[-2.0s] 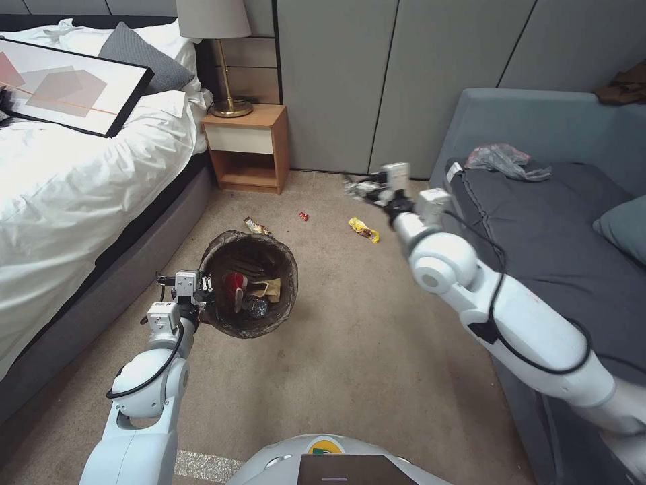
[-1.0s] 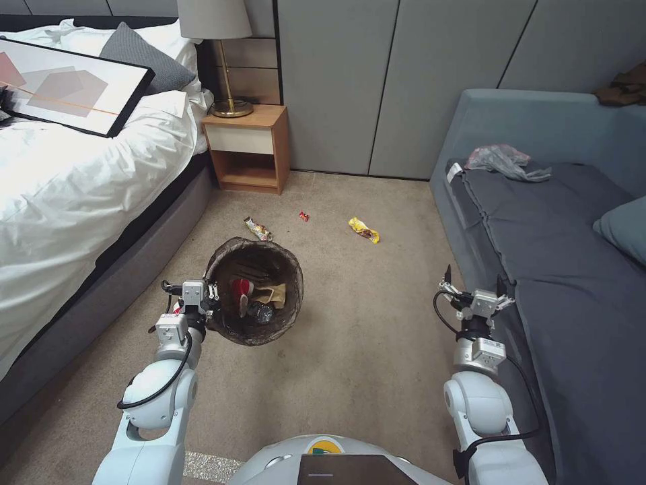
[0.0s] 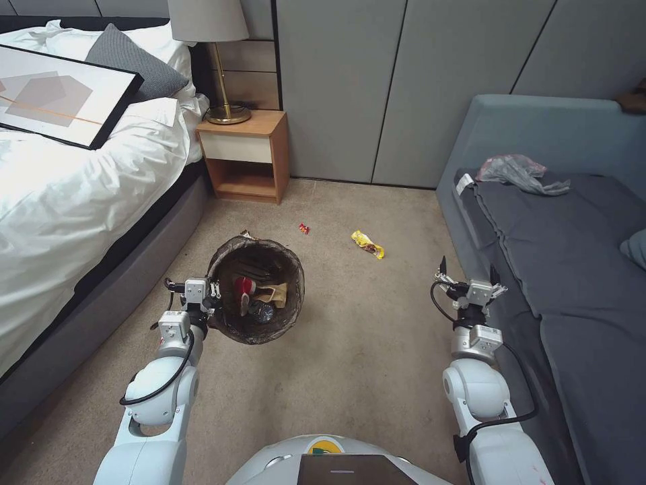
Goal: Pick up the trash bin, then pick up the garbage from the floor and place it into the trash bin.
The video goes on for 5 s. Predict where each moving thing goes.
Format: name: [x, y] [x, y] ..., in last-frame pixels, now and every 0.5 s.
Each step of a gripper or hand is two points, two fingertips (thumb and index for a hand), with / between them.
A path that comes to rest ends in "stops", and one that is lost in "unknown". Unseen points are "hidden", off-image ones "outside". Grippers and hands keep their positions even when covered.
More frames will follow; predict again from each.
yellow snack wrapper: [367, 245] [370, 256] [372, 268] [377, 289] [385, 318] [389, 340] stops
small red candy wrapper: [304, 228] [303, 238] [302, 249] [303, 266] [303, 292] [302, 311] stops

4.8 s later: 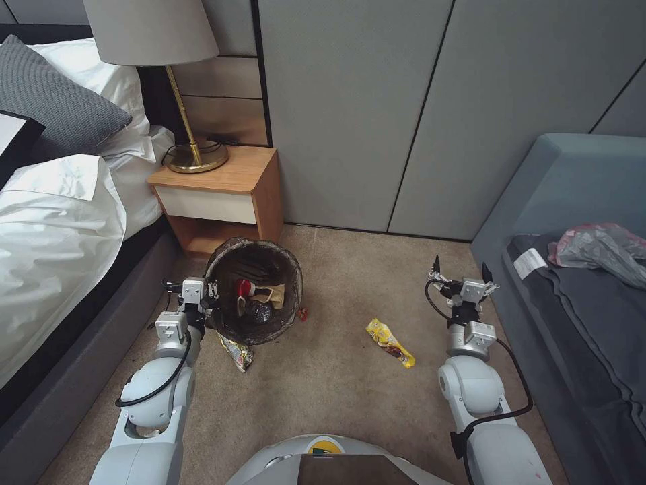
robot's right gripper: [486, 262]/[441, 254] [486, 262]/[441, 254] [486, 262]/[441, 254] [486, 262]/[441, 254] [453, 256]/[414, 253] [439, 254]/[403, 255] [421, 269]/[389, 274] [411, 280]/[381, 286] [397, 302]/[371, 311] [395, 320]/[369, 330] [399, 331]/[376, 340]

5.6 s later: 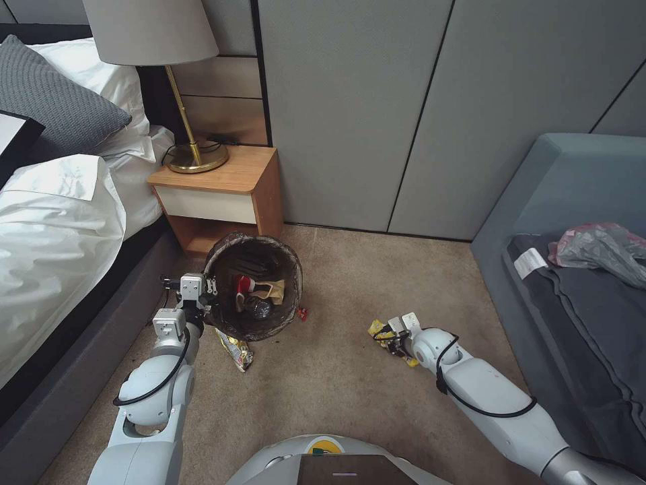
yellow snack wrapper: [392, 343] [392, 343] [393, 343] [394, 343] [393, 343] [392, 343] [391, 343] [398, 338] [402, 335] [401, 296] [365, 238]
robot's right gripper: [391, 338]/[386, 340] [390, 334]/[390, 335] [392, 333]/[389, 334] [402, 332]/[385, 338] [413, 335]/[386, 345] [405, 337]/[380, 346] [402, 339]/[381, 346] [403, 336]/[391, 341] [399, 337]/[399, 337] [402, 308]/[401, 308] [371, 233]/[371, 233]

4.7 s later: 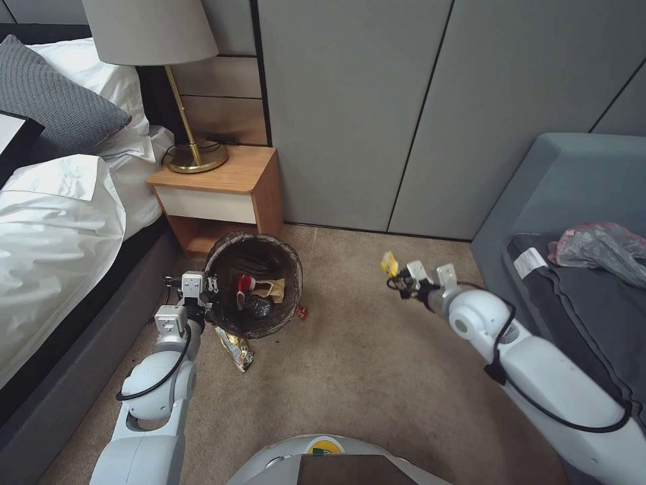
trash bin with dark liner: [252, 286] [254, 286] [254, 284] [254, 283] [252, 282] [253, 283] [254, 283] [264, 286] [271, 291] [275, 298] [287, 304]
yellow snack wrapper: [400, 277] [343, 213] [258, 226] [254, 258] [251, 268] [247, 278] [243, 300] [256, 309] [263, 316] [264, 323] [275, 329]
robot's left gripper: [214, 262]/[215, 262] [216, 262]/[217, 262] [215, 261]/[216, 261] [215, 260]/[216, 260] [214, 259]/[214, 259] [215, 260]/[216, 260] [216, 260]/[217, 260] [221, 261]/[222, 261] [236, 264]/[237, 265] [236, 270]/[237, 270] [249, 278]/[250, 278]
robot's right gripper: [395, 277]/[394, 277] [343, 205]/[343, 205] [255, 234]/[255, 234] [256, 267]/[256, 267] [251, 270]/[251, 271] [247, 265]/[234, 275] [275, 264]/[247, 285] [313, 224]/[282, 240] [394, 192]/[356, 199] [454, 185]/[408, 189] [465, 253]/[419, 249]

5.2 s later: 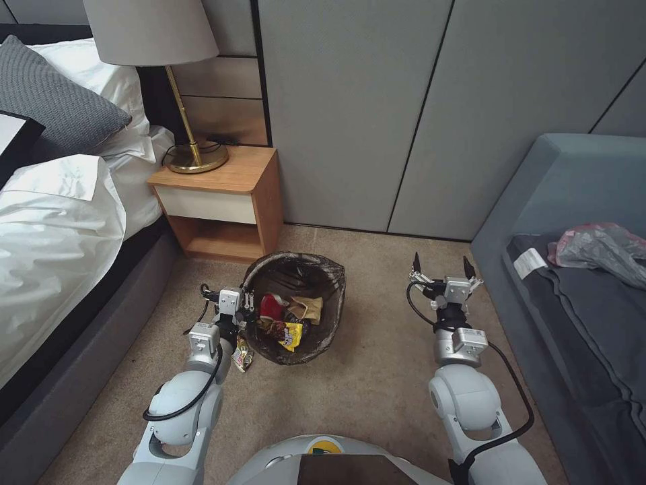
trash bin with dark liner: [292, 306] [291, 303] [289, 302] [288, 301] [289, 300] [289, 300] [289, 300] [288, 300] [285, 299] stops
yellow snack wrapper: [279, 331] [278, 327] [277, 326] [276, 326] [277, 325] [277, 324] [277, 324] [276, 324] [274, 323] stops
small red candy wrapper: hidden hidden hidden [342, 311] [350, 313] [353, 313] [356, 314] [363, 316] [367, 316] stops
robot's left gripper: [254, 277]/[255, 278] [252, 273]/[253, 273] [249, 272]/[250, 272] [249, 272]/[250, 272] [250, 271]/[251, 271] [249, 269]/[250, 270] [249, 271]/[250, 271] [249, 270]/[250, 271] [245, 269]/[246, 270] stops
robot's right gripper: [466, 256]/[419, 252] [470, 254]/[423, 249] [467, 254]/[421, 250] [463, 254]/[418, 251] [463, 256]/[417, 253] [457, 257]/[413, 254] [455, 259]/[411, 257] [453, 259]/[409, 258] [446, 259]/[403, 258] [393, 270]/[362, 269] [362, 305]/[335, 305]

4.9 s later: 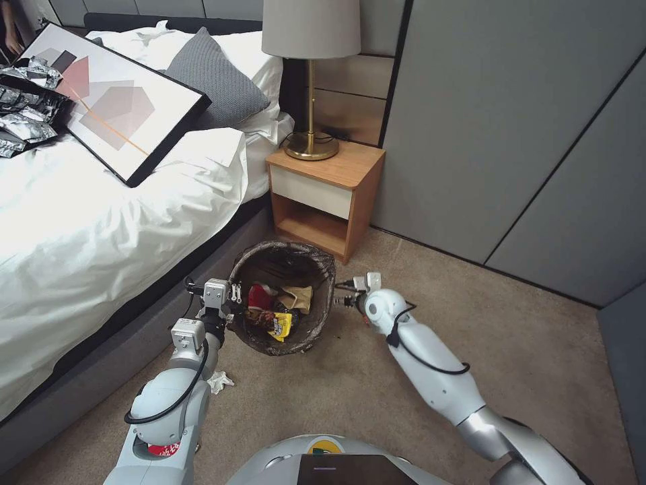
bystander's hand: [23, 47]/[19, 54] outside outside outside outside [33, 18]/[32, 23] outside outside [47, 19]/[47, 24] [41, 20]/[41, 25] [13, 18]/[12, 24]
robot's right gripper: [361, 298]/[333, 298] [382, 319]/[354, 319] [382, 316]/[354, 317] [386, 316]/[359, 317] [386, 315]/[359, 316] [385, 318]/[358, 319] [384, 323]/[358, 324] [384, 329]/[362, 329] [381, 331]/[368, 332] [380, 327]/[377, 327] [382, 321]/[382, 321]

